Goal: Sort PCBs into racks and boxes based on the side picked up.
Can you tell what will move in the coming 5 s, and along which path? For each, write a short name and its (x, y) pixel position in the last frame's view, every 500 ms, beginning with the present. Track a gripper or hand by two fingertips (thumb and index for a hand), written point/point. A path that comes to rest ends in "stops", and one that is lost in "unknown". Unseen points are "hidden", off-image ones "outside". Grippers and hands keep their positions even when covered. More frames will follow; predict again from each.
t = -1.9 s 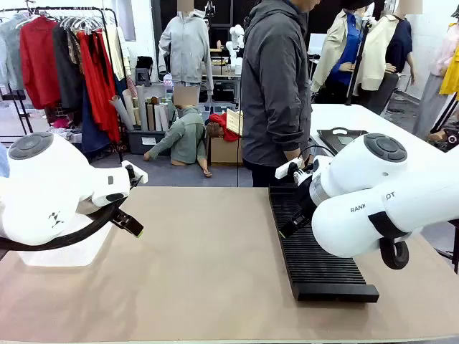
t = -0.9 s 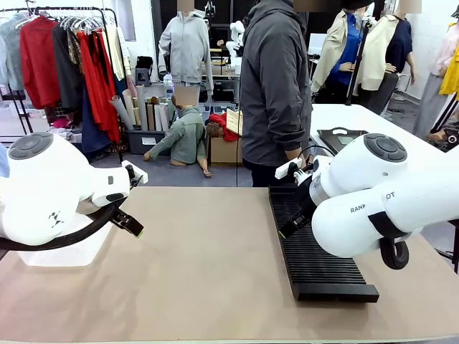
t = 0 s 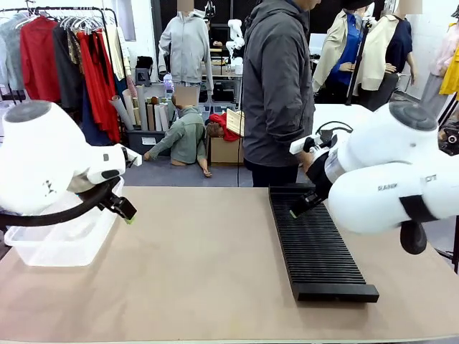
black tray: (348, 143) (348, 143) (344, 138) (328, 125) (286, 136) (244, 146) (211, 156) (212, 162) (211, 166) (209, 165) (207, 164)
green circuit board: hidden hidden hidden (331, 132) (281, 141) (231, 151) (192, 160) (193, 166) (194, 166) (190, 159) (186, 158)
green circuit board: hidden hidden hidden (324, 121) (291, 133) (258, 146) (231, 157) (232, 163) (232, 166) (229, 164) (227, 163)
hand on the left: (315, 166)/(312, 174) outside (348, 142)/(347, 149) (326, 137)/(323, 143) (267, 141)/(265, 147) (207, 145)/(206, 152) (164, 150)/(161, 157) (186, 157)/(173, 162) (198, 158)/(182, 160) (194, 150)/(182, 150) (193, 148)/(182, 148)
hand on the right: outside outside (330, 122)/(332, 126) (321, 108)/(316, 113) (299, 123)/(296, 129) (277, 137)/(277, 144) (260, 150)/(262, 158) (262, 156)/(264, 166) (261, 160)/(264, 169) (258, 156)/(260, 166) (256, 154)/(258, 164)
robot's left gripper: (131, 221)/(106, 208) (124, 201)/(97, 193) (117, 176)/(96, 183) (91, 146)/(84, 170) (63, 142)/(63, 168) stops
robot's right gripper: (320, 200)/(294, 214) (343, 191)/(312, 198) (339, 182)/(313, 173) (353, 164)/(344, 135) (376, 171)/(377, 137) (372, 172)/(381, 138) stops

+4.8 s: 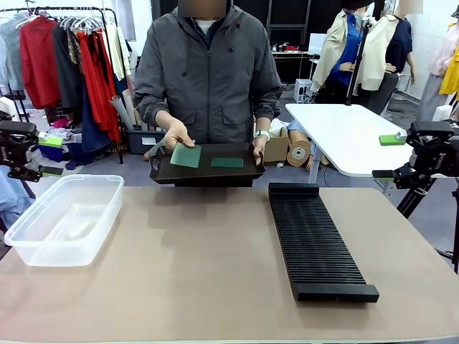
black tray: (207, 163) (206, 164) (205, 165) (204, 166) (207, 168) (210, 170) stops
green circuit board: (186, 156) (187, 162) (188, 168) (189, 174) (186, 176) (183, 178) (181, 181) (180, 183) (180, 186) stops
green circuit board: (227, 163) (226, 163) (224, 164) (223, 165) (227, 168) (230, 170) stops
hand on the left: (194, 145)/(180, 147) (193, 151)/(185, 150) (192, 156)/(191, 153) (191, 162)/(196, 156) (189, 165)/(193, 158) (187, 167)/(191, 160) (186, 170)/(189, 162) (184, 172)/(188, 164) (184, 175)/(188, 166) stops
hand on the right: (256, 153)/(258, 163) (255, 154)/(257, 164) (254, 155)/(256, 165) (252, 156)/(255, 166) (256, 159)/(259, 169) (260, 162)/(262, 173) stops
robot's left gripper: (60, 144)/(62, 171) (67, 146)/(68, 172) (89, 150)/(93, 176) (111, 162)/(117, 187) (131, 165)/(138, 191) (146, 166)/(153, 193) (165, 161)/(170, 188) (178, 165)/(180, 192) (182, 173)/(182, 190) (185, 184)/(185, 187) (185, 185)/(185, 186)

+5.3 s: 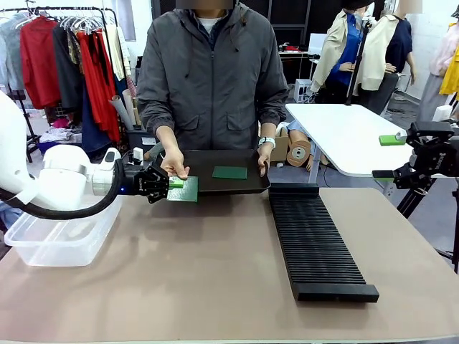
green circuit board: (182, 188) (182, 188) (182, 188) (182, 188) (182, 188) (179, 191) (146, 186) (111, 181) (98, 181) (84, 181) (85, 184)
hand on the left: (185, 178)/(189, 168) (185, 178)/(188, 168) (176, 166)/(175, 167) (163, 162)/(156, 167) (158, 164)/(147, 167) (158, 168)/(148, 166) (158, 166)/(150, 165) (160, 167)/(151, 166) (160, 166)/(152, 164) (161, 165)/(153, 163) (163, 163)/(155, 162)
hand on the right: (260, 164)/(263, 175) (260, 163)/(263, 174) (258, 161)/(261, 172) (256, 160)/(258, 170) (255, 159)/(257, 169) (256, 161)/(258, 171) (255, 159)/(257, 169) (249, 154)/(262, 158) (235, 159)/(250, 164) (222, 163)/(237, 171) (230, 162)/(250, 168)
robot's left gripper: (185, 186)/(185, 186) (185, 186)/(185, 186) (185, 186)/(185, 186) (185, 186)/(185, 186) (185, 186)/(185, 186) (181, 187)/(181, 188) (148, 182)/(148, 183) (115, 176)/(115, 177) (93, 177)/(93, 177) (87, 175)/(87, 175) (88, 175)/(87, 175)

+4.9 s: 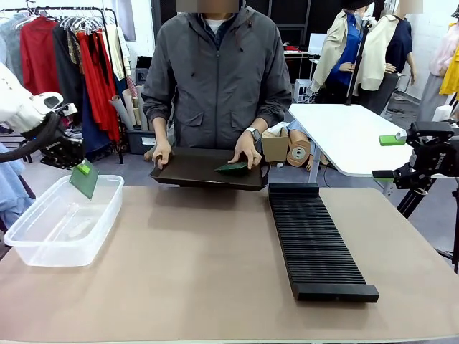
green circuit board: (84, 179) (87, 202) (91, 212) (88, 224) stops
green circuit board: (233, 168) (238, 166) (238, 168) (235, 168) (235, 167) (234, 165) (224, 156) (215, 155) (211, 162) (208, 168) (208, 166)
hand on the right: (229, 162)/(250, 168) (233, 161)/(253, 167) (233, 161)/(243, 163) (233, 161)/(232, 157) (233, 159)/(229, 154) (232, 156)/(227, 152) (221, 148)/(216, 145) (211, 147)/(206, 145) (207, 153)/(201, 150) (204, 158)/(197, 156) (204, 157)/(197, 154)
robot's left gripper: (87, 172)/(86, 173) (90, 196)/(89, 197) (95, 210)/(94, 210) (97, 208)/(88, 210) (94, 199)/(72, 204) (90, 190)/(60, 196) (90, 194)/(60, 200) (94, 191)/(66, 199) (91, 173)/(78, 192) (77, 147)/(80, 174) (79, 137)/(85, 164)

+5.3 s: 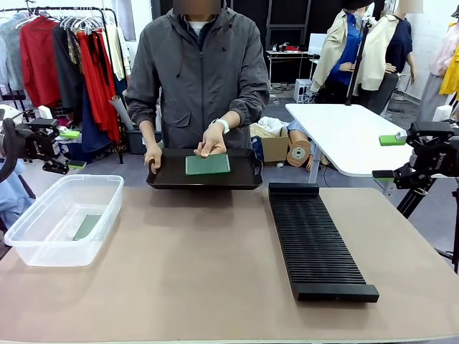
green circuit board: (208, 164) (209, 168) (211, 169) (213, 171) (211, 171) (213, 170) (217, 169) (219, 169) (220, 169) (222, 170) (224, 171)
hand on the right: (204, 156)/(196, 153) (206, 158)/(198, 156) (207, 160)/(199, 157) (209, 162)/(201, 158) (208, 162)/(200, 158) (210, 161)/(201, 158) (213, 160)/(204, 157) (215, 160)/(206, 156) (216, 161)/(207, 156) stops
robot's right gripper: (374, 175)/(380, 142) (374, 175)/(380, 142) (374, 175)/(380, 142) (358, 170)/(366, 135) (324, 184)/(328, 153) (304, 187)/(305, 163) (287, 184)/(289, 160) (273, 182)/(275, 159) (260, 179)/(261, 154) (246, 181)/(246, 156) (236, 181)/(236, 158)

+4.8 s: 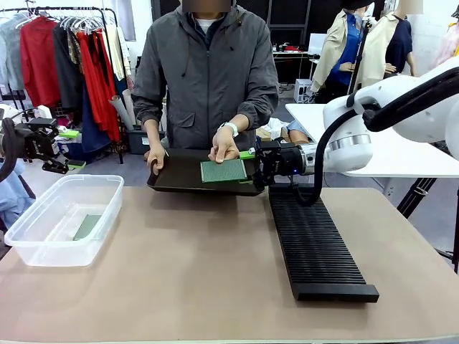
hand on the right: (219, 161)/(210, 157) (219, 163)/(211, 159) (218, 165)/(210, 160) (216, 166)/(208, 161) (215, 167)/(207, 162) (215, 167)/(207, 163) (217, 164)/(212, 164) (233, 158)/(237, 165) (249, 155)/(253, 164) stops
robot's right gripper: (239, 180)/(239, 156) (234, 181)/(234, 158) (227, 178)/(226, 163) (225, 173)/(225, 170) stops

